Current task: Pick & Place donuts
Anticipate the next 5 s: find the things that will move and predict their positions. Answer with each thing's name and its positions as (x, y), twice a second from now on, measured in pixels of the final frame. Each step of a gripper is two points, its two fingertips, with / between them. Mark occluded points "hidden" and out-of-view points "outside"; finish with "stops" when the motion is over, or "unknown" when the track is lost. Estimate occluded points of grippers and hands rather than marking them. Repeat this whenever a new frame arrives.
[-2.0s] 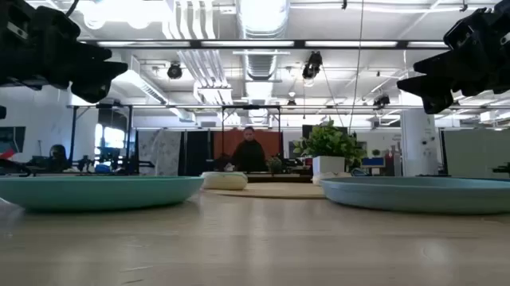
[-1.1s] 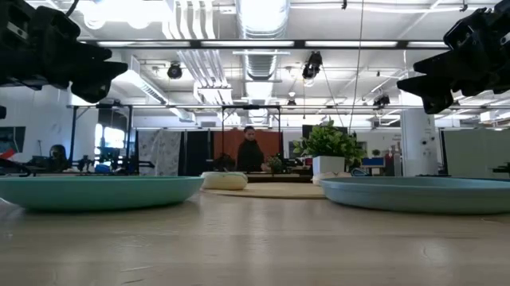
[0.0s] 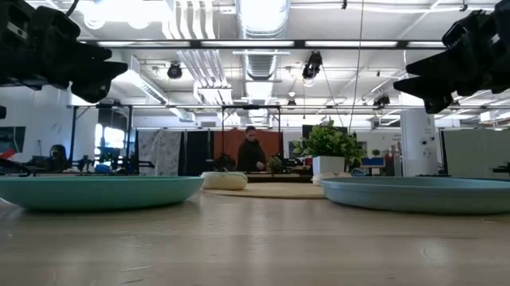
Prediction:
robot's right gripper: (405, 73)/(394, 87) (404, 68)/(395, 88) (400, 42)/(391, 66) (400, 42)/(391, 66) (396, 47)/(392, 75) (393, 57)/(392, 84) (453, 114)/(468, 134) outside outside outside (481, 157)/(481, 158)

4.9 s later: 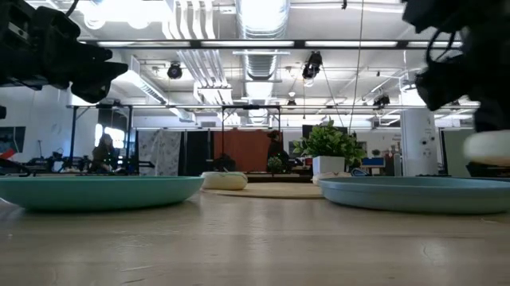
pink frosted donut: (508, 149) (481, 168) (461, 184) stops
pale lilac drizzled donut: (332, 180) (332, 180) (332, 180) (332, 180) (332, 180) (330, 179) (328, 179) (329, 180) (329, 180) (326, 180) (320, 169)
robot's right gripper: outside (468, 183)/(469, 186) (462, 151)/(462, 164) (366, 143)/(386, 150) (336, 150)/(353, 157) (333, 172)/(348, 174) (331, 181)/(345, 181) (331, 172)/(345, 172) (333, 176)/(348, 176) (333, 180)/(344, 180) (332, 179)/(332, 179)

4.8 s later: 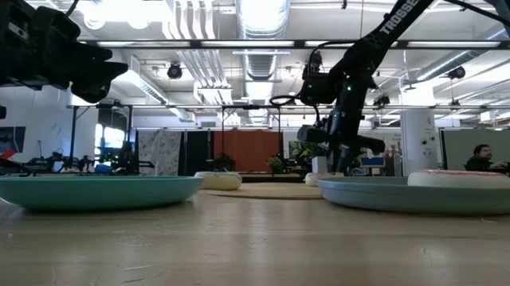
pale lilac drizzled donut: (324, 180) (314, 153) (349, 140) (373, 164) (376, 172) stops
robot's left gripper: (124, 78)/(112, 68) (124, 78)/(112, 68) (124, 78)/(112, 68) (124, 78)/(112, 68) (124, 78)/(112, 68) (131, 72)/(123, 59) (135, 63)/(131, 44) (157, 83)/(159, 66) (190, 150)/(199, 139) (205, 159)/(213, 154) (208, 172)/(215, 168)
robot's right gripper: (331, 179)/(334, 180) (321, 154)/(321, 154) (362, 132)/(362, 132) (378, 162)/(378, 162) (369, 155)/(387, 159) (321, 87)/(341, 97) (324, 91)/(343, 101) (322, 100)/(339, 107) (329, 99)/(345, 106) (341, 92)/(358, 98) (342, 92)/(360, 98)

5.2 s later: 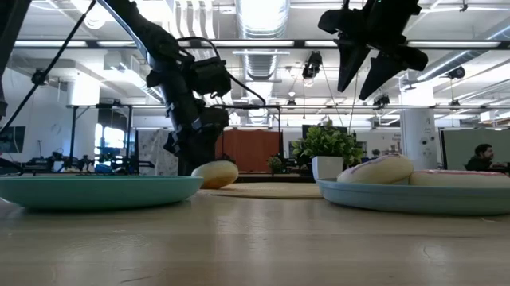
pink frosted donut: (461, 184) (461, 184) (461, 184) (461, 184) (461, 184) (461, 184) (449, 184) stops
pale lilac drizzled donut: (376, 172) (377, 172) (377, 172) (377, 172) (377, 172) (377, 175) (356, 181) stops
mint donut with chocolate drizzle: (214, 175) (218, 178) (245, 141) (306, 93) (370, 116) (430, 149) (406, 165) stops
blue-grey plate: (422, 195) (422, 195) (422, 195) (422, 195) (422, 195) (422, 195) (409, 195) stops
robot's left gripper: (205, 178)/(212, 176) (209, 179)/(215, 176) (237, 142)/(238, 142) (296, 73)/(296, 73) (349, 96)/(349, 96) (403, 137)/(403, 137) (380, 151)/(385, 150) (352, 129)/(369, 126) (229, 113)/(239, 113) (167, 158)/(175, 156) (170, 182)/(176, 181)
robot's right gripper: (342, 92)/(359, 98) (342, 92)/(359, 98) (342, 75)/(360, 83) (354, 56)/(371, 65) (369, 61)/(384, 67) (390, 56)/(403, 64) (396, 62)/(407, 71) (394, 60)/(405, 69) (376, 48)/(386, 60) (363, 68)/(377, 79) (351, 88)/(369, 96)

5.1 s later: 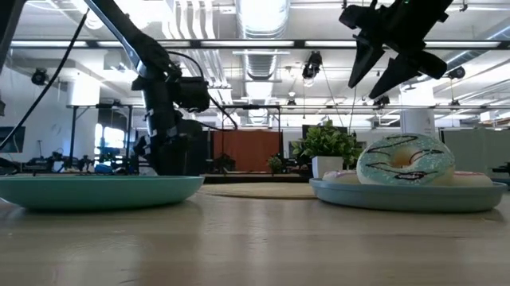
small cream donut: hidden hidden hidden hidden (126, 176) (125, 173) (108, 162) (121, 161) (109, 163) (117, 161) (124, 160)
robot's left gripper: (169, 183)/(175, 182) (175, 177)/(181, 173) (180, 187)/(186, 183) (185, 183)/(185, 183) (141, 158)/(141, 158) (121, 175)/(126, 172) (103, 164)/(105, 160) (116, 163)/(123, 159) (103, 163)/(110, 162) (103, 171)/(110, 168) (113, 160)/(122, 161)

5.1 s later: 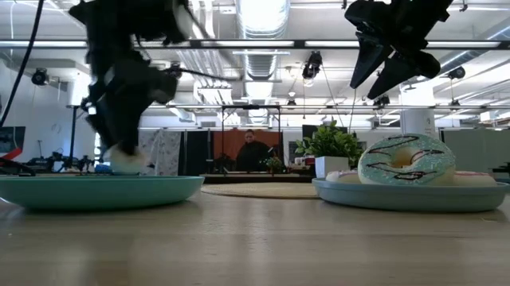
small blue frosted donut: hidden hidden hidden hidden hidden hidden (0, 133) (108, 166) (103, 163) (100, 155) (108, 141)
robot's left gripper: (122, 159)/(132, 154) (105, 158)/(113, 147) (55, 122)/(59, 103) outside outside outside outside (108, 167)/(109, 167) (98, 162)/(103, 161) (95, 157)/(101, 154) (106, 144)/(111, 140)
robot's right gripper: (353, 89)/(368, 97) (272, 43)/(278, 68) (244, 49)/(247, 66) (239, 53)/(243, 69) (240, 46)/(245, 67) (242, 35)/(246, 55) (287, 15)/(290, 28) (289, 19)/(292, 32) (289, 19)/(293, 32) (290, 22)/(294, 35) (279, 47)/(284, 60)

